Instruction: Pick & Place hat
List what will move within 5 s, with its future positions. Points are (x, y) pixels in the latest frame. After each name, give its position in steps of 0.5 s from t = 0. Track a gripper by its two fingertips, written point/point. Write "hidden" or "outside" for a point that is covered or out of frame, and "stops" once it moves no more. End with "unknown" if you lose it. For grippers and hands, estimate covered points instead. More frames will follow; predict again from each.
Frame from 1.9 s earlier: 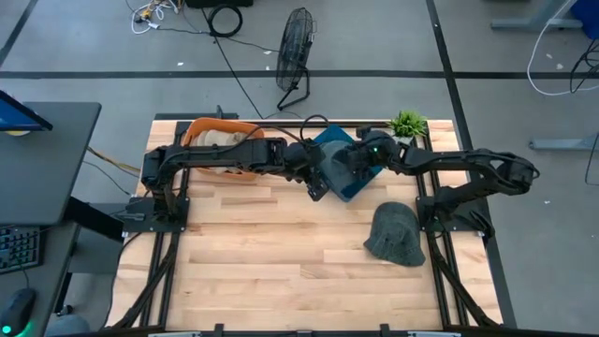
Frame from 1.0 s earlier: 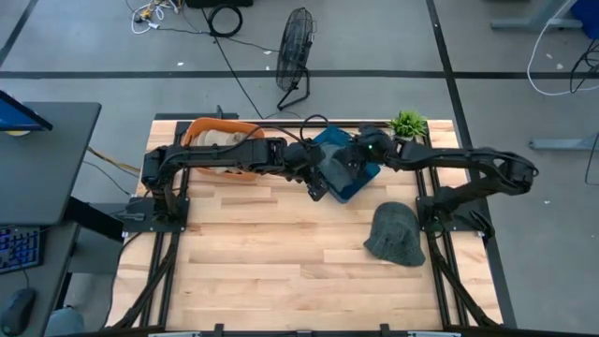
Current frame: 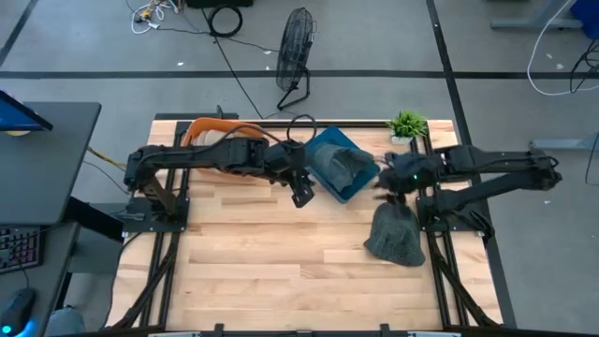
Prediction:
dark green bucket hat: (395, 234) (395, 234) (395, 234) (395, 234) (394, 233) (385, 212) (374, 185) (355, 162) (345, 157) (346, 166) (346, 167)
robot's right gripper: (373, 198)/(372, 189) (397, 226)/(397, 217) (397, 236)/(396, 222) (393, 235)/(392, 220) (391, 232)/(391, 228) (387, 225)/(387, 224) (380, 193)/(379, 193) (359, 164)/(359, 164) (350, 156)/(350, 156) (350, 170)/(349, 170) (346, 172)/(343, 170)

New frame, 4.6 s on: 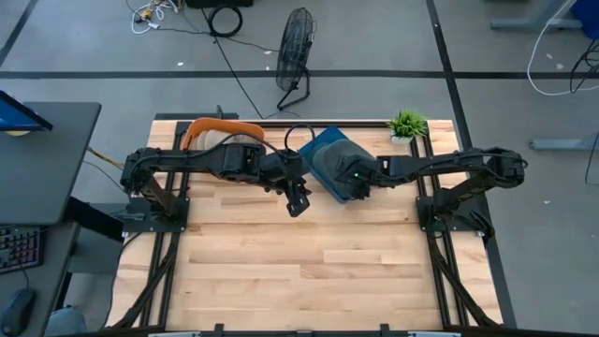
robot's left gripper: (305, 183)/(310, 192) (305, 183)/(310, 192) (305, 183)/(310, 192) (291, 171)/(295, 181) (272, 160)/(276, 171) (268, 168)/(271, 178) (242, 158)/(244, 163) (255, 177)/(256, 178) (252, 174)/(252, 174) (249, 175)/(249, 175) (237, 177)/(237, 178)
robot's right gripper: (348, 170)/(348, 170) (347, 171)/(344, 168) (349, 168)/(344, 162) (352, 172)/(349, 161) (360, 171)/(360, 161) (379, 176)/(379, 170) (401, 179)/(400, 175) (397, 185)/(396, 181) (416, 178)/(415, 174) stops

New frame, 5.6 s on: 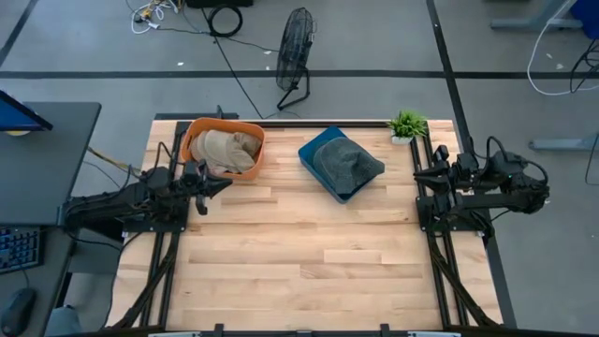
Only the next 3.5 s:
robot's right gripper: (414, 179)/(413, 175) (410, 181)/(409, 177) (394, 189)/(393, 185) (381, 202)/(380, 198) (379, 200)/(378, 197) stops

